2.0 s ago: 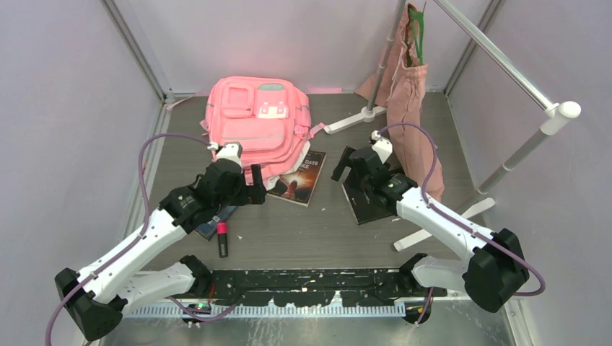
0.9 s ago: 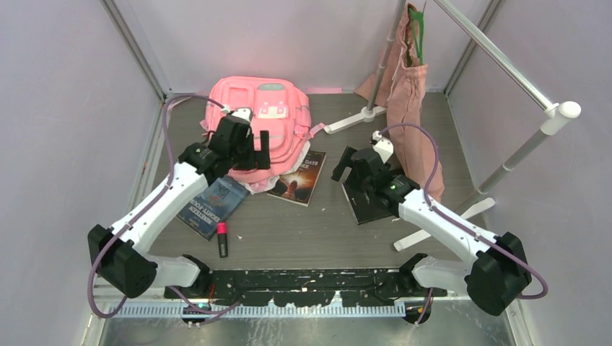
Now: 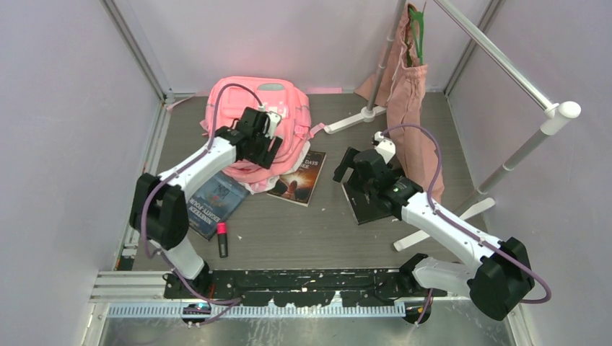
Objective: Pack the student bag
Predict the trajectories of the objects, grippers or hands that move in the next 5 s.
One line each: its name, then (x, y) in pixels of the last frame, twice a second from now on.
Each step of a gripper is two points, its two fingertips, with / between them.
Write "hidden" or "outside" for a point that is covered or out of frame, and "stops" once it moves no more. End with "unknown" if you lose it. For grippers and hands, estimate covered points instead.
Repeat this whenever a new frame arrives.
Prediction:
brown Three Days to See book: (297, 175) (297, 175) (297, 175) (297, 175) (295, 174) (307, 182) (323, 191) (322, 190) (317, 187) (303, 179) (290, 168)
robot's left gripper: (250, 154)/(269, 163) (260, 159)/(261, 160) (246, 113)/(247, 113) (252, 121)/(253, 121) (249, 142)/(258, 143) (259, 149)/(284, 152) (292, 197)/(315, 199) (295, 198)/(315, 197) (292, 198)/(312, 197) (269, 190)/(287, 182) (279, 189)/(286, 183)
robot's right gripper: (337, 171)/(362, 181) (341, 174)/(367, 183) (335, 177)/(361, 185) (307, 181)/(327, 188) (309, 180)/(311, 181) (332, 182)/(332, 182) (337, 190)/(353, 195) (331, 194)/(343, 200) (332, 192)/(334, 192) (317, 184)/(318, 184) (303, 174)/(304, 175)

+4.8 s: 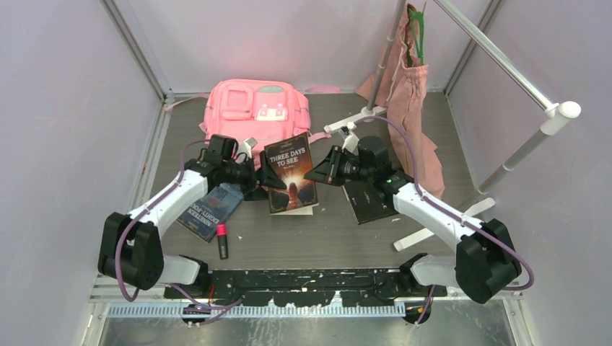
brown Three Days to See book: (291, 174) (290, 158) (292, 142) (294, 128) (297, 136) (318, 159) (340, 179) (337, 178) (333, 177) (312, 171) (288, 149)
robot's left gripper: (272, 197)/(286, 187) (284, 176)/(285, 175) (282, 133)/(282, 132) (291, 140)/(291, 139) (282, 149)/(291, 135) (245, 144)/(268, 150) (246, 163)/(259, 176) (245, 160)/(254, 169) (250, 161)/(251, 162) (251, 104)/(252, 104) (251, 110)/(252, 110)
robot's right gripper: (305, 176)/(307, 176) (301, 174)/(317, 183) (310, 156)/(318, 172) (304, 137)/(304, 154) (302, 139)/(302, 142) (330, 167)/(332, 169) (346, 186)/(348, 187) (346, 184)/(348, 186) (346, 183)/(348, 185) (319, 173)/(321, 175) (294, 151)/(296, 153)

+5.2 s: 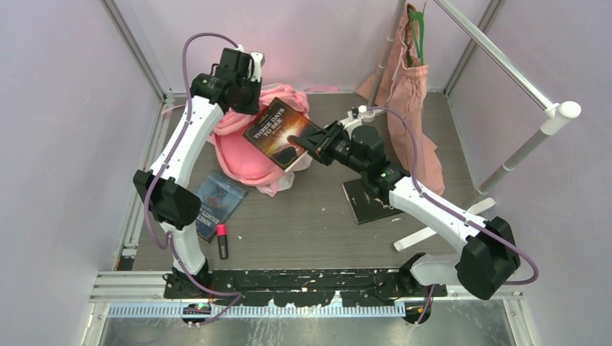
brown Three Days to See book: (282, 134) (280, 148) (279, 150) (278, 135) (276, 124) (278, 128) hidden hidden hidden hidden hidden
black book with gold moon: (377, 196) (377, 196) (377, 196) (377, 196) (377, 196) (377, 196) (377, 196) (377, 196) (377, 195) (372, 191) (360, 192)
robot's left gripper: (258, 111)/(259, 111) (256, 106)/(257, 106) (259, 107)/(260, 107) (263, 114)/(264, 113) (265, 121)/(266, 121) (266, 124)/(267, 124) (265, 130)/(266, 130) (307, 143)/(322, 151) (337, 175)/(350, 178) (348, 178)/(353, 179) (331, 201)/(333, 202)
robot's right gripper: (295, 140)/(296, 142) (290, 153)/(291, 155) (286, 148)/(287, 150) (279, 131)/(281, 134) (276, 122)/(278, 125) (271, 132)/(282, 147) (319, 150)/(340, 164) (383, 195)/(406, 213) (380, 207)/(395, 225) (379, 202)/(384, 208) (376, 198)/(378, 200)

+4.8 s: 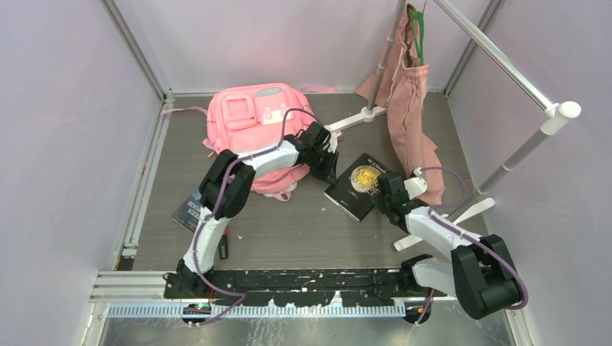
black book with gold moon: (361, 186) (358, 202) (355, 205) (353, 207) (351, 208) (352, 208) (349, 207) (332, 212) (323, 212) (323, 208) (324, 206)
robot's left gripper: (335, 185)/(337, 185) (337, 240)/(340, 242) (335, 158)/(349, 162) (336, 174)/(347, 178) (325, 186)/(336, 189) (313, 184)/(328, 186) (317, 218)/(333, 217) (304, 225)/(320, 223) (299, 222)/(315, 220) (301, 220)/(317, 219) (304, 206)/(321, 206)
robot's right gripper: (375, 198)/(377, 201) (372, 200)/(383, 208) (364, 208)/(376, 216) (356, 228)/(375, 238) (353, 229)/(372, 238) (358, 200)/(383, 210) (356, 195)/(380, 207) (339, 213)/(350, 218) (341, 216)/(342, 216) (341, 212)/(341, 213) (337, 203)/(337, 203)

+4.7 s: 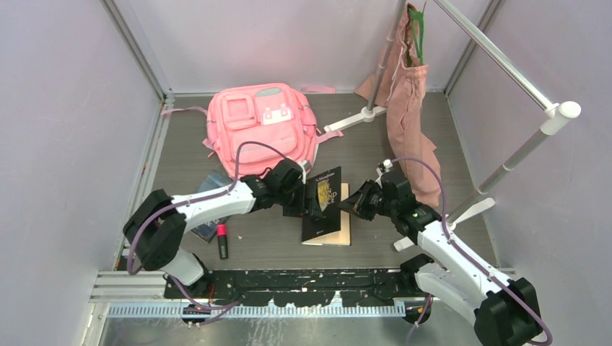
black book with gold moon: (324, 206) (323, 205) (322, 203) (320, 202) (315, 204) (316, 201) (315, 169) (309, 133) (305, 120) (310, 129) (341, 163)
robot's left gripper: (305, 215)/(322, 215) (301, 211)/(317, 211) (302, 217)/(316, 217) (292, 207)/(306, 206) (296, 213)/(306, 207) (302, 205)/(303, 204) (303, 170)/(304, 169) (295, 135)/(296, 133) (295, 130)/(296, 128) (288, 135)/(294, 126) (259, 156)/(277, 160)
robot's right gripper: (338, 205)/(339, 206) (332, 201)/(335, 204) (325, 201)/(329, 206) (326, 202)/(327, 203) (324, 206)/(324, 206) (325, 209)/(326, 210) (324, 188)/(336, 199) (329, 160)/(335, 174) (315, 141)/(316, 152) (312, 137)/(312, 140) (348, 176)/(351, 179)

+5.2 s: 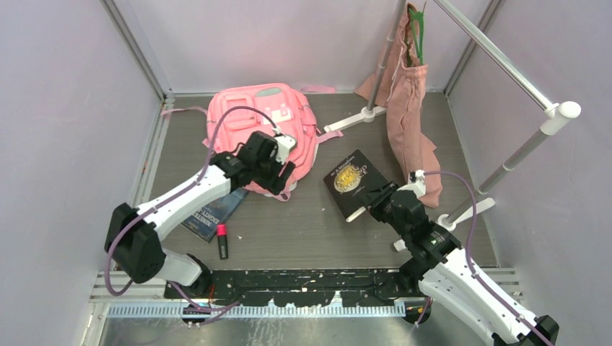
black book with gold moon: (358, 184) (360, 189) (355, 189) (350, 187) (345, 184) (340, 182) (340, 182) (340, 182) (326, 179) (303, 167) (291, 146)
robot's left gripper: (267, 175)/(283, 185) (268, 173)/(277, 180) (271, 171)/(272, 171) (271, 130)/(272, 131) (271, 155)/(279, 161) (272, 159)/(292, 173) (277, 174)/(287, 181) (280, 169)/(281, 170) (274, 145)/(275, 145) (267, 114)/(268, 114) (267, 113)/(268, 114)
robot's right gripper: (359, 194)/(362, 197) (360, 198)/(364, 202) (357, 198)/(361, 201) (341, 182)/(345, 184) (345, 190)/(350, 192) (348, 191)/(352, 193) (348, 191)/(352, 193) (348, 191)/(352, 193) (335, 189)/(338, 191) (312, 174)/(315, 177) (297, 147)/(299, 151)

